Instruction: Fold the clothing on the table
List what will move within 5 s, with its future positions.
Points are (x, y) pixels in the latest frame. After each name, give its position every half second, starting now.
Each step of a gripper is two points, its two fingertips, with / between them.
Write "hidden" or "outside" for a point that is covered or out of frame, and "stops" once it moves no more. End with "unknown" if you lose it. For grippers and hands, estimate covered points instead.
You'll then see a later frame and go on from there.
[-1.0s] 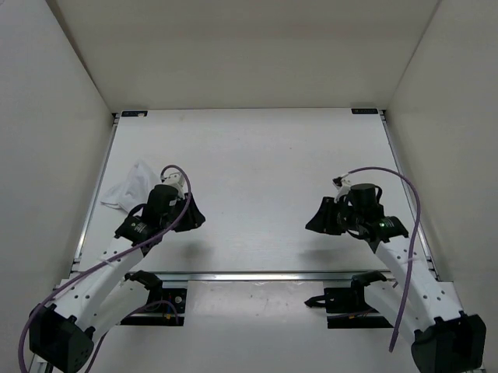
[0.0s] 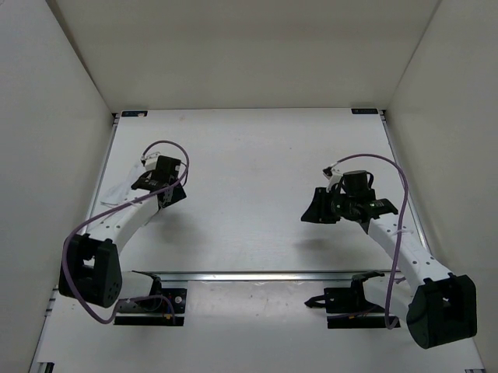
white cloth: (135, 190) (148, 197) (150, 196) (151, 195) (151, 195) (283, 111) (180, 221) (182, 240) (187, 234) (203, 217) (217, 205)
left gripper: (186, 196)/(181, 199) (172, 188)/(166, 192) (176, 178)/(171, 182) (176, 176)/(170, 181) (172, 182)/(165, 185) (240, 114)/(235, 123) (196, 191)/(185, 193) (214, 195)/(202, 196) (204, 209)/(194, 210) (211, 193)/(203, 194) (201, 209)/(187, 213)
right gripper: (300, 219)/(303, 221) (301, 221)/(303, 224) (307, 222)/(309, 225) (309, 225)/(311, 228) (308, 228)/(310, 231) (317, 217)/(319, 220) (317, 212)/(320, 215) (272, 225)/(274, 229) (240, 245)/(241, 248) (241, 243)/(244, 247) (253, 235)/(258, 239)

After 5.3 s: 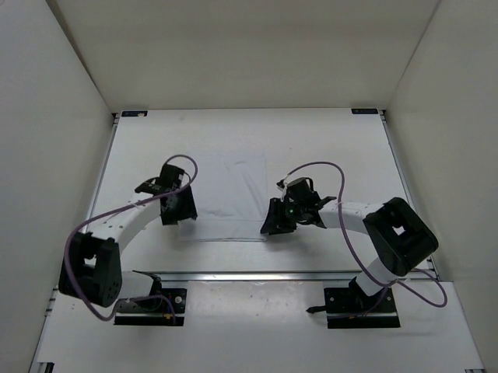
white cloth: (226, 197) (226, 197) (231, 161) (239, 133) (249, 175) (252, 198) (252, 187) (254, 185) (246, 183) (241, 185) (237, 187)
left gripper: (196, 218)/(177, 224) (193, 222)/(186, 229) (205, 165)/(201, 170) (213, 127)/(210, 130) (210, 190)/(207, 193) (212, 193)/(206, 200) (216, 178)/(204, 188) (214, 198)/(210, 202) (223, 195)/(224, 203) (221, 197)/(216, 207) (219, 198)/(206, 211)
right gripper: (260, 231)/(266, 235) (263, 229)/(267, 233) (269, 170)/(273, 174) (277, 133)/(280, 136) (288, 200)/(290, 203) (292, 197)/(297, 202) (287, 186)/(295, 194) (288, 205)/(292, 210) (278, 166)/(282, 169) (273, 172)/(279, 176) (267, 182)/(276, 186)

